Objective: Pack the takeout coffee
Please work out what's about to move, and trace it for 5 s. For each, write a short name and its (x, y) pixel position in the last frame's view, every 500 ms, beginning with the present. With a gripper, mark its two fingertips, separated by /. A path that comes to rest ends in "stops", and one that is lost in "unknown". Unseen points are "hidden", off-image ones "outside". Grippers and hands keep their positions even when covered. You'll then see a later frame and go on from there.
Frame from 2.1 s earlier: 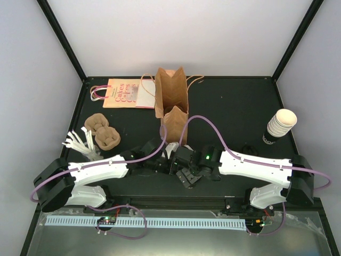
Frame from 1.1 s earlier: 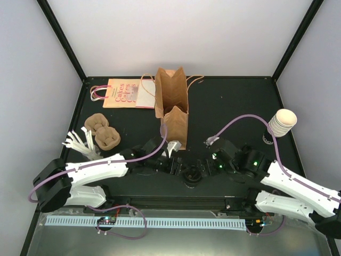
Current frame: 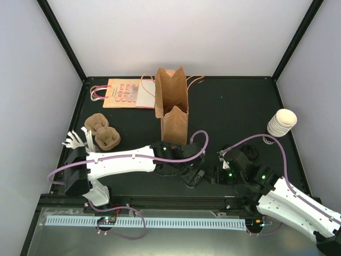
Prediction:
left gripper: (185, 182)/(196, 172) (185, 181)/(196, 172) (185, 181)/(196, 172) (185, 181)/(196, 173) (185, 181)/(196, 173) (184, 181)/(196, 173) (185, 181)/(196, 173) (185, 180)/(197, 173) (185, 180)/(197, 173) (185, 177)/(197, 178) (185, 175)/(197, 182)
right gripper: (205, 180)/(206, 170) (204, 180)/(205, 170) (203, 180)/(204, 170) (202, 180)/(203, 170) (201, 179)/(202, 169) (201, 178)/(202, 168) (204, 173)/(204, 163) (202, 173)/(202, 163) (202, 174)/(203, 164) (204, 179)/(205, 169) (204, 181)/(206, 172)

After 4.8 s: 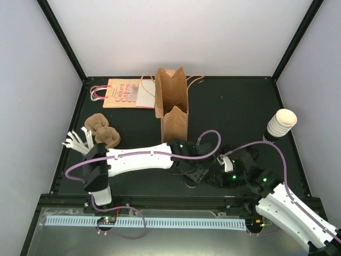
left gripper: (185, 175)/(198, 181) (185, 175)/(197, 182) (185, 175)/(197, 181) (185, 175)/(197, 181) (186, 175)/(198, 182) (188, 173)/(200, 181) (179, 166)/(185, 156) (155, 156)/(158, 146) (151, 157)/(154, 147) stops
right gripper: (205, 181)/(207, 172) (202, 181)/(204, 171) (201, 181)/(203, 171) (200, 180)/(202, 171) (208, 175)/(209, 166) (214, 172)/(215, 162) (205, 173)/(204, 164) (188, 179)/(199, 171) (184, 179)/(199, 173) stops

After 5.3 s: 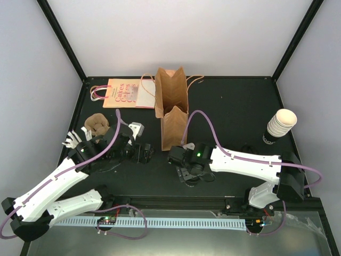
brown paper bag: (173, 109) (173, 109) (173, 109) (173, 109) (173, 109) (173, 109) (173, 109) (172, 109) (171, 109) (171, 109) (167, 120)
black lidded coffee cup: (192, 175) (193, 172) (195, 169) (197, 165) (202, 157) (199, 144) (199, 129) (199, 115) (198, 109) (198, 103) (198, 101)
brown pulp cup carrier: (174, 121) (174, 121) (174, 121) (174, 121) (174, 121) (174, 121) (174, 121) (174, 121) (174, 121) (174, 121) (166, 128)
left gripper: (151, 157)/(153, 148) (151, 156)/(153, 148) (150, 155)/(152, 147) (148, 154)/(150, 145) (143, 152)/(146, 141) (143, 148)/(146, 137) (147, 139)/(150, 127) (155, 125)/(156, 115) (157, 116)/(158, 108) (159, 106)/(159, 101) (157, 112)/(158, 108)
right gripper: (183, 180)/(199, 174) (185, 178)/(200, 172) (187, 176)/(202, 170) (190, 173)/(204, 166) (196, 167)/(209, 158) (199, 156)/(200, 138) (199, 140)/(202, 122) (198, 126)/(205, 107) (198, 120)/(205, 102) (197, 114)/(205, 96) (200, 112)/(209, 95)

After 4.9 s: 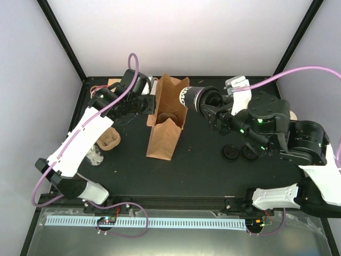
brown paper bag: (167, 117) (165, 135) (166, 140) (170, 147) (176, 147) (180, 146) (180, 149) (180, 154) (180, 160) (180, 166) (181, 168)
black lidded coffee cup: (200, 100) (190, 107) (187, 128) (186, 145) (184, 151) (187, 160) (186, 165) (184, 173) (181, 182) hidden hidden
brown pulp cup carrier: (166, 126) (167, 134) (169, 148) (167, 151) (174, 157) (176, 158) (176, 160) (176, 164) (177, 167) stops
left gripper: (157, 109)/(157, 106) (160, 120)/(161, 118) (156, 126)/(157, 123) (161, 132)/(162, 129) (165, 133)/(166, 130) (164, 132)/(165, 129) (162, 131)/(163, 128) (162, 133)/(163, 131) (163, 137)/(164, 135) (163, 142)/(164, 139) (164, 145)/(165, 142)
right gripper: (202, 111)/(211, 93) (192, 118)/(200, 100) (188, 138)/(193, 120) (184, 154)/(189, 137) (182, 159)/(186, 143) (186, 168)/(189, 152) (186, 173)/(189, 157) (182, 181)/(189, 167) (177, 190)/(190, 179) (174, 192)/(189, 186) (174, 189)/(189, 185)

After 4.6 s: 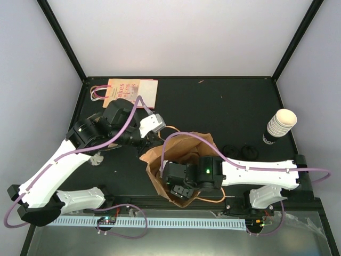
brown paper bag: (181, 167) (181, 169) (180, 160) (180, 156) (180, 153) (182, 152) (182, 151) (180, 148) (179, 148) (180, 148) (181, 154)
brown pulp cup carrier: (180, 167) (178, 166) (173, 165) (174, 163) (175, 161) hidden hidden hidden hidden hidden hidden
left gripper: (164, 143)/(165, 141) (164, 146)/(165, 143) (165, 140)/(166, 137) (168, 140)/(169, 138) (168, 140)/(169, 137) (168, 154)/(167, 146) (169, 169)/(167, 156) (180, 188)/(177, 178) (183, 190)/(181, 179) (181, 192)/(181, 180) (179, 189)/(178, 177)
right gripper: (174, 193)/(189, 188) (174, 188)/(189, 185) (174, 178)/(187, 170) (171, 177)/(183, 169) (174, 175)/(186, 168) (174, 176)/(187, 168) (174, 176)/(187, 168) (172, 171)/(184, 165) (171, 170)/(183, 164) (170, 169)/(183, 164) (171, 172)/(184, 166)

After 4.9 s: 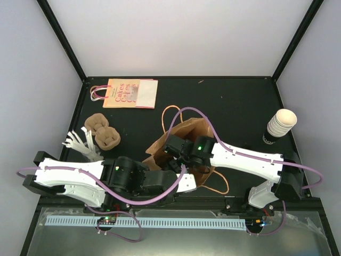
brown paper bag: (181, 154) (183, 156) (183, 162) (178, 177) (176, 179) (171, 177) stops
brown pulp cup carrier: hidden (178, 156) (178, 158) (175, 169) hidden hidden hidden hidden hidden (166, 174) (167, 175)
left gripper: (181, 193)/(181, 180) (164, 167)/(159, 154) (141, 146)/(143, 134) (143, 135)/(145, 129) (151, 139)/(152, 135) (155, 138)/(156, 135) (157, 137)/(158, 134) (157, 137)/(159, 134) (158, 138)/(159, 134) stops
right gripper: (171, 171)/(184, 166) (172, 176)/(185, 170) (172, 184)/(185, 178) (167, 185)/(182, 181) (163, 178)/(179, 178) (164, 172)/(180, 174) (166, 168)/(182, 171) (167, 167)/(182, 170) (168, 166)/(184, 168) (170, 165)/(185, 167) (172, 165)/(187, 166)

